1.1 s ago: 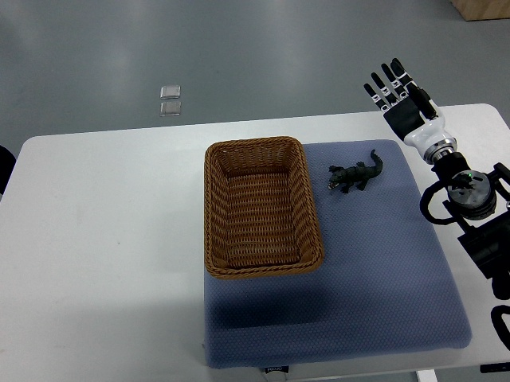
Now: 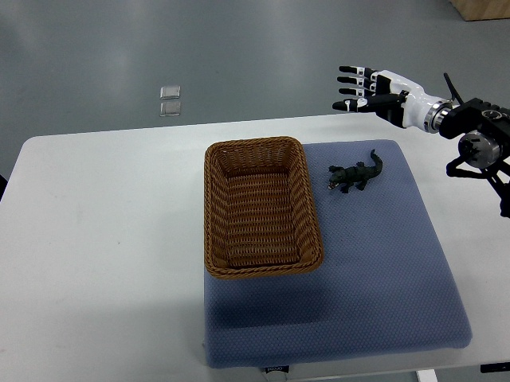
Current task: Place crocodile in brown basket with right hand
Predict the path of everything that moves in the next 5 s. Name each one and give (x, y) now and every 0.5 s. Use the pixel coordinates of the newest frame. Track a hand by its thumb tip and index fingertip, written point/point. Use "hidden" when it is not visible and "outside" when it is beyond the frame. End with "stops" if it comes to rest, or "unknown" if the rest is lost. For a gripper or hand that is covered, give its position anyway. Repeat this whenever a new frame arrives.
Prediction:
dark green toy crocodile: (355, 174) (355, 174) (355, 174) (355, 174) (355, 174) (354, 174) (355, 168) (366, 128) (335, 96) (247, 146) (241, 180)
right robot hand: (334, 106)/(340, 69) (355, 154)/(325, 111) (354, 176)/(321, 137) (362, 189)/(332, 150) (364, 189)/(336, 151) (360, 189)/(343, 169) (361, 182)/(346, 162) (376, 141)/(355, 122) (350, 107)/(323, 89) (261, 155)/(235, 138) (253, 190)/(229, 171)

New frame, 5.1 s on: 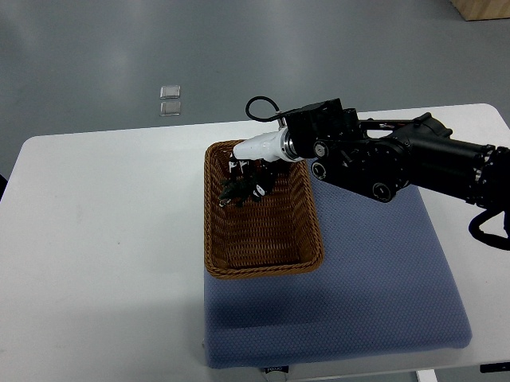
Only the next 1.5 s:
dark green toy crocodile: (245, 185) (261, 197) (264, 199) (265, 199)
right robot hand: (257, 196)/(233, 176) (273, 205)/(246, 181) (273, 175)/(244, 130) (266, 126)/(245, 71)

